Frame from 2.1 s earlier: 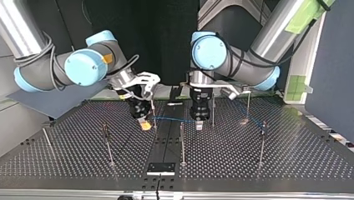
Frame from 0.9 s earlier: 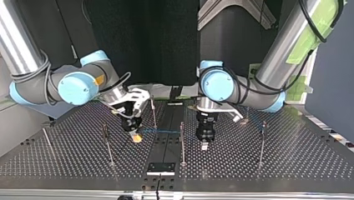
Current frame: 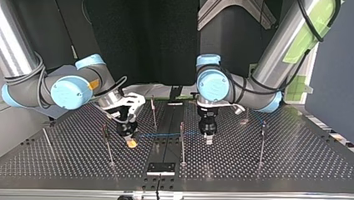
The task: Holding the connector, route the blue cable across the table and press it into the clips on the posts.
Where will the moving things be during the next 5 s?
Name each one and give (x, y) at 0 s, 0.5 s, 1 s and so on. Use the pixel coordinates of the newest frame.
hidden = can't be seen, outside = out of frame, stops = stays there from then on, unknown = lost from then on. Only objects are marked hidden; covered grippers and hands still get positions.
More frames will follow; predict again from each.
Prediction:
blue cable with connector: (209, 118) (206, 115) (203, 112) stops
robot's left gripper: (207, 140) (202, 134) (198, 124) (192, 117) (171, 116) (163, 122) (158, 134) (161, 136) (160, 129) (156, 127) (157, 135)
robot's right gripper: (135, 139) (131, 140) (128, 140) (127, 139) (124, 140) stops

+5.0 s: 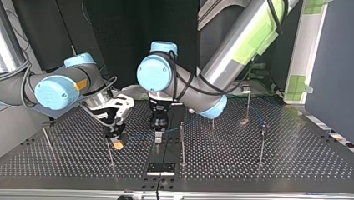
robot's left gripper: (158, 136) (161, 137) (160, 138) (167, 120) (164, 107) (165, 99) (165, 96) (166, 96) (164, 97) (167, 98) (168, 105)
robot's right gripper: (122, 140) (122, 140) (122, 140) (127, 133) (131, 120) (131, 109) (132, 100) (134, 89) (131, 93) (129, 95) (124, 97)

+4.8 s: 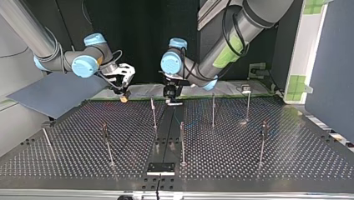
robot's left gripper: (168, 102) (167, 108) (168, 115) (169, 111) (164, 102) (161, 97) (142, 90) (139, 89) (136, 95) (134, 106) (136, 101)
robot's right gripper: (126, 96) (123, 98) (123, 102) (119, 106) (114, 106) stops

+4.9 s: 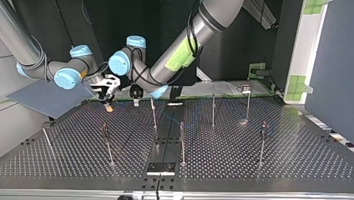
blue cable with connector: (194, 118) (194, 118) (194, 118) (193, 118) (193, 118) (191, 119) (189, 120) (189, 120) stops
robot's left gripper: (136, 102) (135, 103) (134, 102) (135, 102) (135, 103) (131, 106) (129, 106) (127, 108) (129, 110) (128, 113) (125, 119)
robot's right gripper: (113, 105) (113, 105) (113, 105) (113, 105) (110, 109) (104, 115) (95, 121) (98, 120) (97, 120) (93, 122) (87, 124)

